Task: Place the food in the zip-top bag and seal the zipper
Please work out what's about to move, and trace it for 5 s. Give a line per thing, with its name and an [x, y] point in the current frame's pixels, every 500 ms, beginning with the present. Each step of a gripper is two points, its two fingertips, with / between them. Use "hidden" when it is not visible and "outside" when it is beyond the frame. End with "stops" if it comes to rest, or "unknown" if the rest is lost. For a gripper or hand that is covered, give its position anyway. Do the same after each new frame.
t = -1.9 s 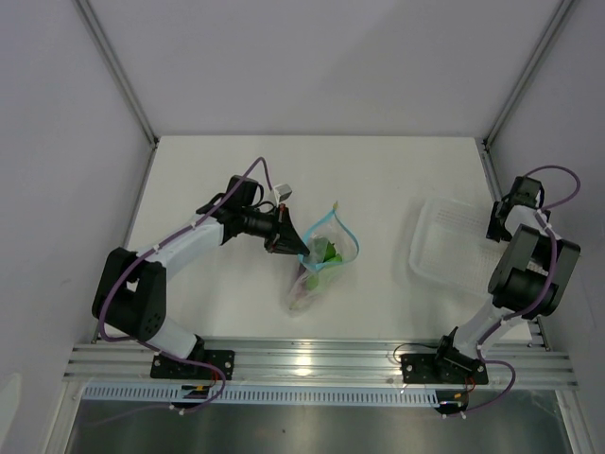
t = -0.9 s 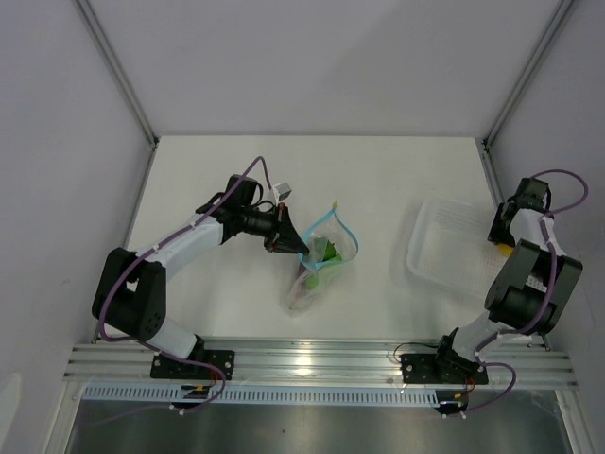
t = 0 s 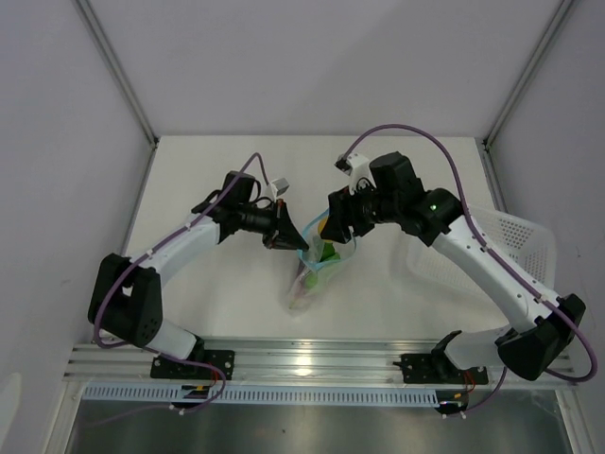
clear zip-top bag with blue zipper: [320, 260] [320, 262] [318, 261] [319, 263] [317, 268] [322, 265] [323, 258] [311, 259] [313, 269] [319, 278] [317, 278]
orange-yellow toy fruit: [327, 227] [330, 255] [327, 255] [327, 258] [326, 263] [325, 270] [313, 274] [293, 274] [292, 286] [296, 303] [295, 304]
green toy bell pepper: [325, 253] [322, 251] [318, 252] [315, 254] [311, 256] [320, 252] [328, 247] [327, 250] [334, 264] [338, 278] [336, 280]
light green toy cucumber: [316, 274] [314, 275] [313, 278] [313, 280] [310, 283] [320, 273] [325, 261] [313, 266] [316, 280] [321, 294] [320, 296]
pinkish toy egg: [300, 292] [299, 292] hidden hidden hidden hidden hidden hidden hidden [334, 304] [331, 306]
robot's left gripper: [308, 248]/[308, 248] [307, 243]/[307, 243] [307, 241]/[307, 241] [316, 250]/[316, 250] [317, 252]/[319, 252] [320, 211]/[347, 219] [306, 227]/[332, 236] [320, 249]/[320, 249] [318, 256]/[318, 256] [323, 259]/[323, 259] [324, 261]/[324, 261]
robot's right gripper: [324, 233]/[340, 223] [316, 231]/[345, 220] [320, 190]/[346, 194] [322, 204]/[344, 211] [330, 228]/[330, 228] [330, 208]/[330, 208] [331, 210]/[331, 210] [318, 206]/[342, 227] [355, 224]/[376, 226] [352, 244]/[363, 233] [346, 236]/[352, 228]

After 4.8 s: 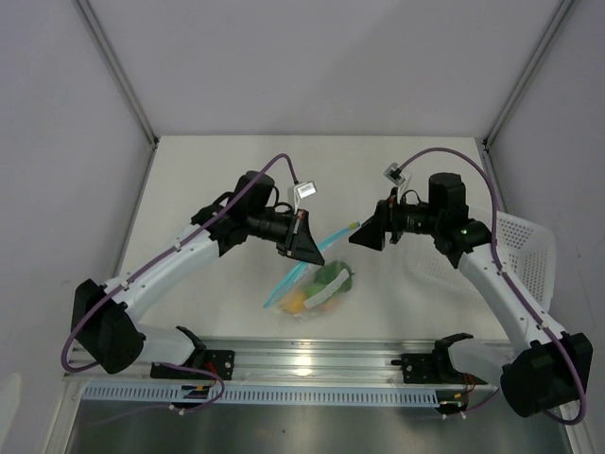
clear zip-top bag with blue zipper: [317, 277] [315, 281] [310, 285] [304, 282] [304, 280] [304, 280] [304, 281] [302, 280] [302, 280] [309, 285] [321, 285]
orange-yellow toy fruit: [293, 302] [295, 306] [293, 304] [288, 300] [288, 300] [288, 300] [287, 298] [285, 302] [285, 300] [293, 304] [308, 304]
green toy bell pepper: [335, 277] [336, 281] [334, 275] [333, 278] [332, 277] [332, 277] [332, 277] [327, 277] [328, 277] [328, 270] [336, 264]
light green toy cucumber: [319, 292] [320, 297] [316, 292] [311, 292] [311, 292] [311, 292] [311, 290] [306, 293] [307, 291] [316, 291] [327, 288]
robot's left gripper: [324, 261]/[324, 261] [323, 259]/[323, 259] [324, 232]/[332, 235] [334, 231]/[341, 236] [331, 229]/[334, 232] [332, 232]/[336, 234] [336, 236]/[336, 236] [335, 240]/[335, 240] [335, 242]/[335, 242] [329, 241]/[329, 241] [331, 244]/[331, 244]
robot's right gripper: [349, 238]/[361, 226] [345, 234]/[345, 234] [332, 255]/[332, 255] [328, 247]/[328, 247] [331, 247]/[331, 247] [331, 247]/[331, 247] [330, 247]/[330, 247] [331, 252]/[333, 251] [330, 249]/[330, 249] [330, 241]/[330, 241] [334, 236]/[334, 236]

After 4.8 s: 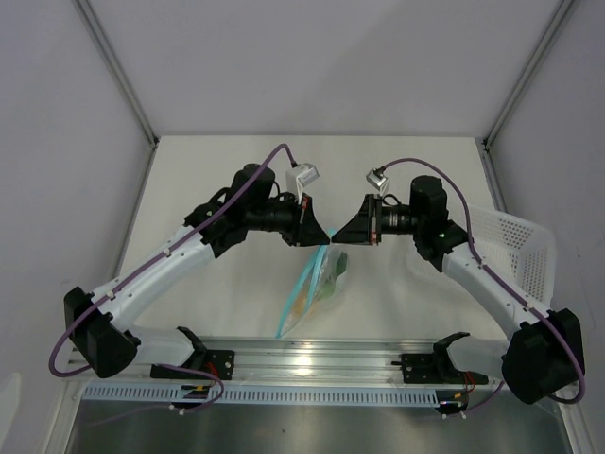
clear zip-top bag with blue zipper: [316, 285] [329, 286] [330, 281] [334, 273] [328, 273] [325, 277] [324, 279] [325, 279] [325, 277] stops
orange-yellow toy fruit: [302, 304] [320, 306] [326, 303] [326, 292] [316, 290] [311, 293] [309, 294] [308, 296] [306, 293] [303, 288] [303, 287]
green toy bell pepper: [333, 266] [341, 262] [347, 258] [355, 257] [353, 263] [350, 269] [349, 271] stops
light green toy cucumber: [322, 289] [336, 286] [339, 283] [341, 277] [335, 280] [332, 285] [331, 286] stops
purple toy eggplant: hidden [347, 260] [353, 259] [366, 260] [366, 268] [364, 273] [363, 276] [362, 278] [361, 280] stops
pinkish toy egg: hidden hidden hidden [365, 279] [356, 285] [352, 290] [350, 293] [348, 295] [345, 297] stops
robot's left gripper: [329, 241]/[329, 241] [332, 245]/[332, 245] [325, 240]/[335, 245] [334, 252]/[338, 254] [330, 253]/[330, 253] [329, 263]/[329, 263] [328, 265]/[328, 265] [325, 256]/[328, 258] [332, 239]/[333, 240] stops
robot's right gripper: [332, 237]/[332, 237] [335, 232]/[335, 232] [337, 231]/[337, 231] [338, 222]/[338, 222] [341, 232]/[342, 233] [338, 240]/[339, 238] [332, 249]/[331, 249] [329, 251]/[329, 251] stops

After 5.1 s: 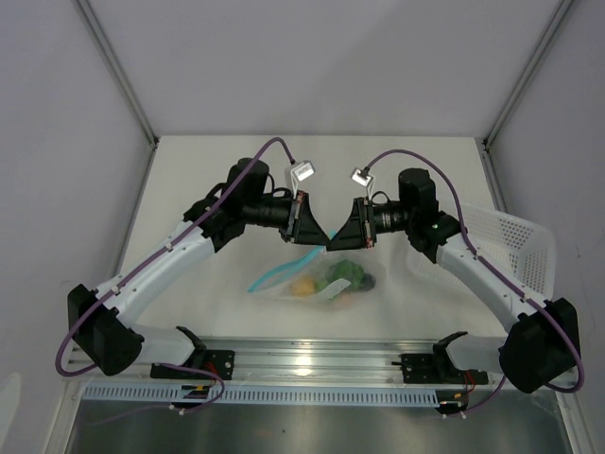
clear zip-top bag with blue zipper: [324, 273] [321, 271] [326, 268] [325, 270] [322, 274] [321, 275] [314, 272] [300, 274] [290, 277] stops
orange-yellow toy fruit: [303, 287] [303, 286] [313, 285] [314, 284] [310, 284] [307, 283] [300, 278] [284, 283] [273, 287] stops
green toy bell pepper: [346, 274] [345, 271] [352, 267] [352, 269] [350, 272] [348, 273] [341, 273] [324, 276] [313, 278] stops
light green toy cucumber: [327, 286] [326, 284] [334, 282] [334, 283] [331, 285] [329, 284] [322, 283] [307, 284] [297, 285] stops
purple toy eggplant: [359, 284] [359, 280] [367, 274] [369, 276] [366, 281] [364, 282] [355, 284] [339, 283] [327, 281] stops
robot's left gripper: [329, 241]/[329, 241] [328, 237]/[328, 237] [328, 239]/[328, 239] [313, 260]/[313, 260] [312, 260]/[312, 260] [313, 259]/[313, 259] [310, 251]/[310, 251] [294, 264]/[294, 264] [292, 268]/[292, 268] [293, 268]/[293, 268] [291, 261]/[291, 261]
robot's right gripper: [326, 247]/[326, 247] [325, 239]/[325, 239] [333, 227]/[333, 227] [342, 220]/[342, 220] [322, 235]/[323, 233] [318, 246]/[318, 246] [326, 239]/[326, 239] [349, 226]/[349, 226] [315, 250]/[317, 248] [302, 260]/[302, 260] [308, 252]/[308, 252]

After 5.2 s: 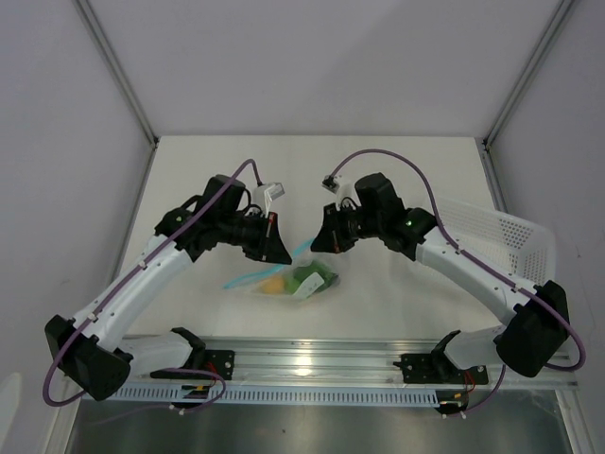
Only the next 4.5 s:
clear zip-top bag with blue zipper: [291, 274] [294, 268] [291, 267] [288, 269] [284, 266] [272, 241] [261, 223] stops
orange-yellow toy fruit: [272, 285] [273, 278] [269, 278] [268, 284] [262, 285] [248, 264] [238, 230] [238, 220] [239, 218] hidden
green toy bell pepper: [313, 276] [311, 270] [306, 268] [303, 270] [294, 267] [281, 247] [278, 228] stops
light green toy cucumber: [296, 285] [298, 281] [294, 282] [291, 285] [286, 285] [275, 261] [253, 234] [254, 226] stops
purple toy eggplant: [323, 283] [322, 280] [318, 281] [315, 284] [308, 282] [295, 262] [278, 247] stops
pinkish toy egg: hidden [304, 290] [301, 292] [299, 296] [293, 296] [284, 277] [260, 244] [255, 240] stops
robot's left gripper: [290, 260]/[290, 260] [282, 257]/[282, 257] [259, 265]/[259, 265] [246, 272]/[246, 272] [230, 281]/[245, 280] [204, 234]/[241, 231] [208, 262]/[242, 260] [231, 269]/[260, 265] [247, 275]/[274, 267] [265, 270]/[290, 261]
robot's right gripper: [313, 247]/[313, 247] [323, 236]/[323, 236] [324, 235]/[324, 235] [323, 236]/[323, 236] [314, 237]/[314, 237] [283, 203]/[283, 203] [280, 192]/[280, 192] [276, 188]/[287, 195] [283, 183]/[306, 190] [324, 229]/[354, 230]

